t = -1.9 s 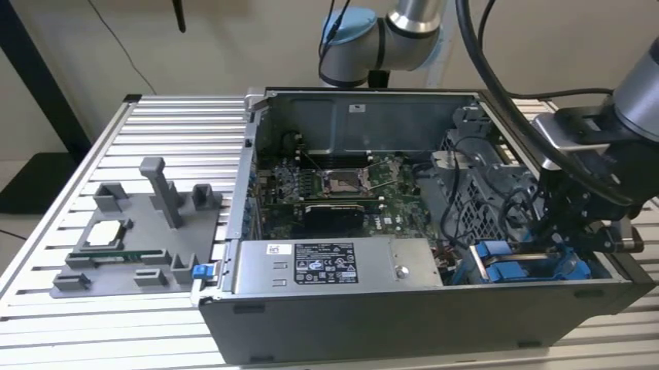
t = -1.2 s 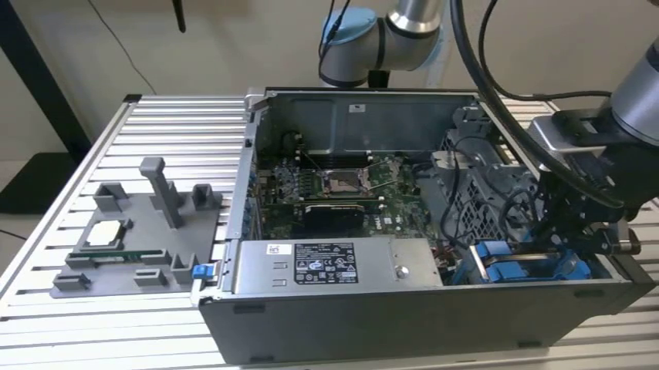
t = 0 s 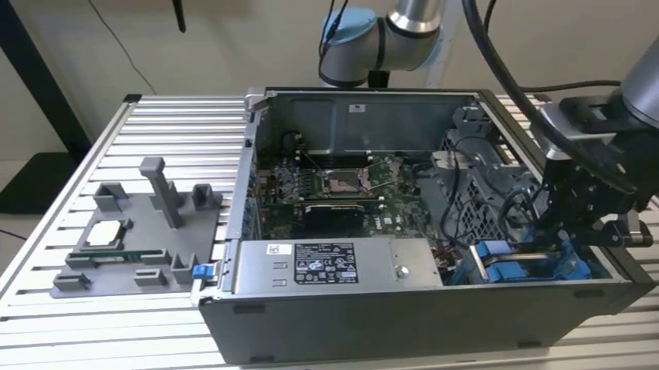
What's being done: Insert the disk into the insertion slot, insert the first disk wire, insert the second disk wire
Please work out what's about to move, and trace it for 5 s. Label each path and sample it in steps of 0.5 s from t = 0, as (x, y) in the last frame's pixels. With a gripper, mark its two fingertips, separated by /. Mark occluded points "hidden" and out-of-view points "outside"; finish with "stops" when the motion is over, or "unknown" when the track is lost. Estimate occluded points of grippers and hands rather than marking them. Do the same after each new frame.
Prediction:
gripper: (538, 199)/(573, 264) (545, 189)/(582, 255) (552, 178)/(591, 245) (554, 174)/(595, 240) (555, 174)/(595, 240) (555, 173)/(596, 240) (558, 169)/(600, 235) (559, 168)/(601, 234) (558, 167)/(601, 234) (560, 167)/(603, 234) (565, 167)/(608, 233)

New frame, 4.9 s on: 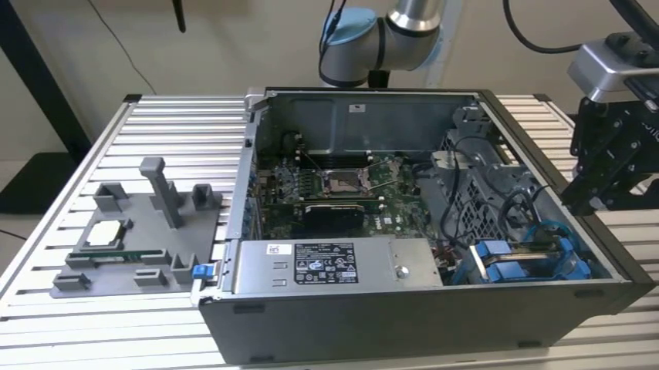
gripper: (563, 167)/(606, 233) (567, 166)/(610, 231) (565, 161)/(608, 224) (569, 156)/(610, 218) (571, 154)/(611, 214) (572, 155)/(612, 214) (570, 157)/(609, 215) (566, 158)/(604, 217) stops

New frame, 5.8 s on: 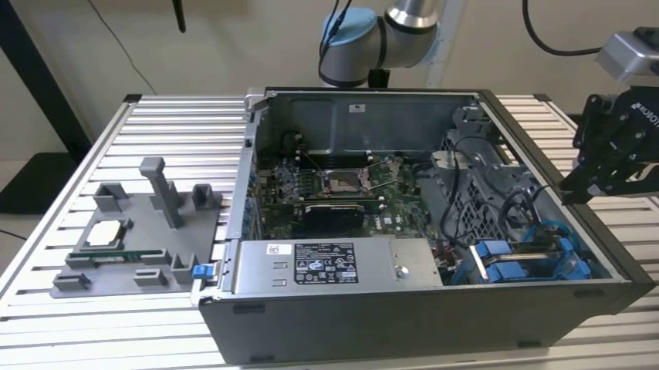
gripper: (563, 160)/(601, 219) (562, 161)/(600, 219) (569, 195)/(569, 195) (569, 195)/(569, 195) (568, 195)/(568, 195) (561, 193)/(561, 193) (556, 188)/(556, 188) (547, 190)/(547, 190) (538, 195)/(538, 195) (537, 200)/(537, 200) (538, 207)/(538, 207)

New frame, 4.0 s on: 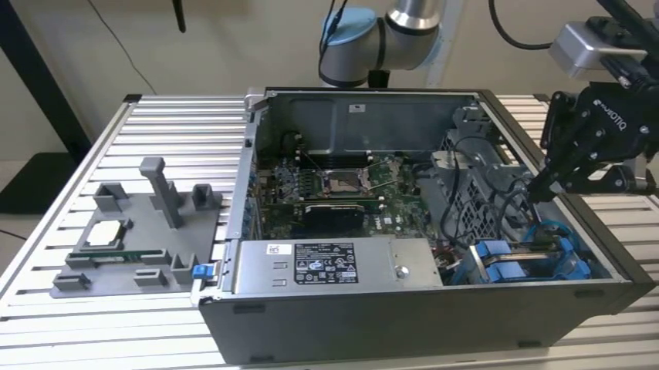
gripper: (538, 195)/(538, 195) (537, 200)/(537, 200) (538, 207)/(538, 207) (537, 208)/(537, 208) (537, 210)/(537, 210) (538, 214)/(538, 214) (537, 218)/(537, 218) (531, 221)/(531, 221) stops

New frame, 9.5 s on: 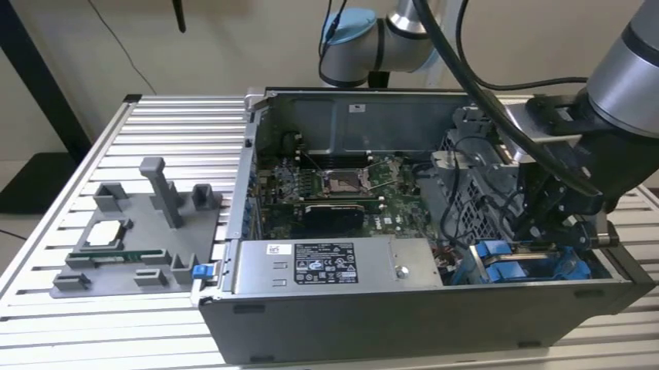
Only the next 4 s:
gripper: (524, 234)/(524, 234) (527, 235)/(527, 235) (531, 235)/(531, 235) (533, 236)/(533, 236) (532, 237)/(532, 237) (531, 240)/(531, 240) (525, 232)/(535, 251) (525, 196)/(560, 263) (532, 183)/(571, 250)

